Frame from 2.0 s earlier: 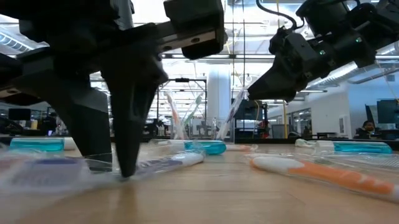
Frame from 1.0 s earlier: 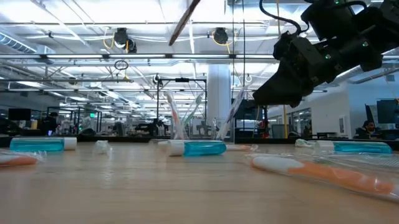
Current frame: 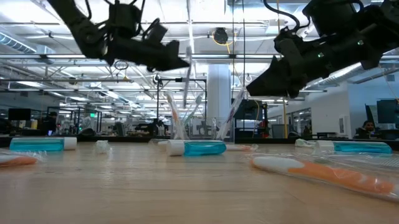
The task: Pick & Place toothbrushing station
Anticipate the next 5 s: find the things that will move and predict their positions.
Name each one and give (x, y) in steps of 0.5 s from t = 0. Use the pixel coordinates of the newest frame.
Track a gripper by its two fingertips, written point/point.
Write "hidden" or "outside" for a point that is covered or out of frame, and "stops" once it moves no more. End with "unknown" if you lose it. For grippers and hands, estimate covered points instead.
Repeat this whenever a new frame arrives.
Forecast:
wrapped purple toothbrush: (187, 77) (181, 101) (178, 109) (176, 114) stops
blue mouthwash bottle: (353, 147) (353, 147) (353, 147) (353, 147) (353, 147) (353, 147) (353, 147) (355, 148) (358, 148) (338, 142) (303, 133)
robot's left gripper: (189, 64)/(189, 64) (184, 85)/(185, 85) (183, 103)/(183, 103) (175, 99)/(178, 99) (159, 89)/(167, 88) (161, 82)/(164, 75) stops
robot's right gripper: (247, 89)/(250, 93) (246, 86)/(250, 91) (246, 86)/(250, 91) (246, 86)/(250, 91) (246, 87)/(250, 91) (254, 91)/(252, 95) (251, 75)/(246, 79) (311, 144)/(307, 141) (329, 152)/(324, 149) (341, 164)/(336, 160) (300, 151)/(298, 149)

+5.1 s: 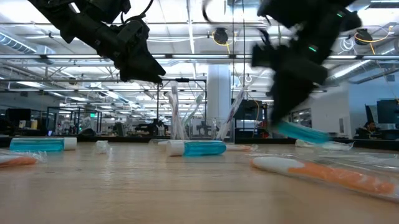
blue mouthwash bottle: (295, 131) (254, 119) (213, 108) (205, 116) (202, 126) (201, 128) (201, 128) (201, 128) hidden hidden (201, 128)
blue mouthwash bottle: (196, 148) (196, 148) (196, 148) (196, 148) (196, 148) (196, 148) (196, 148) (199, 148) (213, 148) (221, 148) (225, 148)
robot's right gripper: (266, 130)/(265, 129) (195, 44)/(199, 47) (199, 90)/(204, 91) (199, 103)/(204, 104) (198, 107)/(205, 109) (198, 92)/(203, 92) (209, 105)/(205, 107) (175, 114)/(171, 118) (186, 147)/(183, 147) (215, 162)/(206, 159) (219, 162)/(210, 158)

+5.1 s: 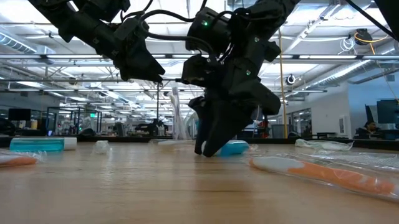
blue mouthwash bottle: (225, 148) (207, 119) (189, 90) (194, 88) (207, 98) (202, 107) (202, 118) (209, 128) stops
robot's right gripper: (219, 161)/(211, 158) (200, 115)/(196, 114) (161, 54)/(163, 54) (185, 77)/(187, 79) (196, 83)/(199, 85) (191, 94)/(194, 96) (193, 102)/(197, 105) (192, 102)/(199, 104) (217, 100)/(222, 101) (252, 84)/(253, 87) (307, 109)/(313, 107)

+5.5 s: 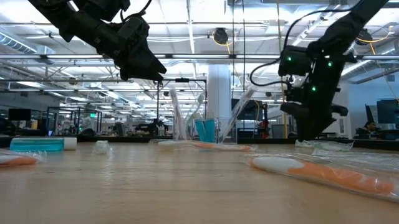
wrapped green toothbrush: (324, 145) (321, 145) (277, 110) (230, 53) (216, 89) (220, 110) (221, 115) (222, 114) (222, 113) (221, 114) (218, 113)
robot's right gripper: (302, 139)/(311, 138) (307, 146)/(310, 146) (246, 95)/(247, 95) (224, 26)/(224, 27) (206, 71)/(206, 71) (216, 88)/(216, 87) (221, 96)/(221, 96) (222, 91)/(222, 91) (225, 98)/(227, 97) (220, 97)/(227, 92) (244, 99)/(248, 95)

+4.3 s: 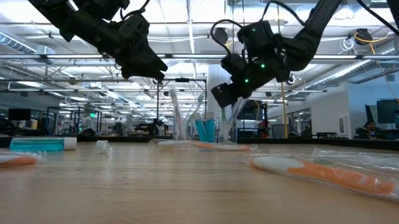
robot's left gripper: (164, 76)/(167, 69) (164, 77)/(167, 69) (152, 92)/(156, 85) (138, 101)/(139, 94) (143, 90)/(143, 82) (145, 88)/(145, 80) (146, 87)/(146, 80) (155, 78)/(156, 72) (157, 74)/(158, 68) (122, 107)/(118, 106) (112, 128)/(101, 132)
robot's right gripper: (221, 99)/(227, 96) (234, 94)/(239, 90) (247, 110)/(251, 109) (252, 124)/(254, 123) (261, 124)/(262, 123) (259, 122)/(261, 122) (259, 122)/(261, 121) (259, 122)/(260, 121) (256, 117)/(257, 117) stops

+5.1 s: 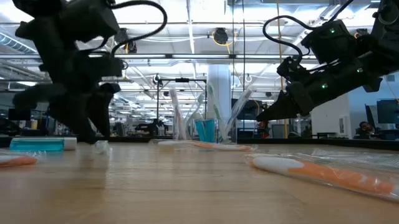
wrapped green toothbrush: (102, 147) (110, 147) (112, 146) (128, 135) (174, 86) (194, 75) (190, 102) (188, 110) (187, 110) stops
blue mouthwash bottle: (43, 144) (43, 144) (43, 144) (36, 145) (26, 146) stops
robot's left gripper: (110, 135)/(96, 142) (124, 140)/(113, 147) (128, 153)/(114, 161) (136, 150)/(135, 150) (202, 56)/(203, 56) (195, 57)/(195, 56) (194, 84)/(194, 84) (191, 87)/(193, 87) (186, 100)/(188, 101) (180, 93)/(185, 95) (180, 80)/(190, 81)

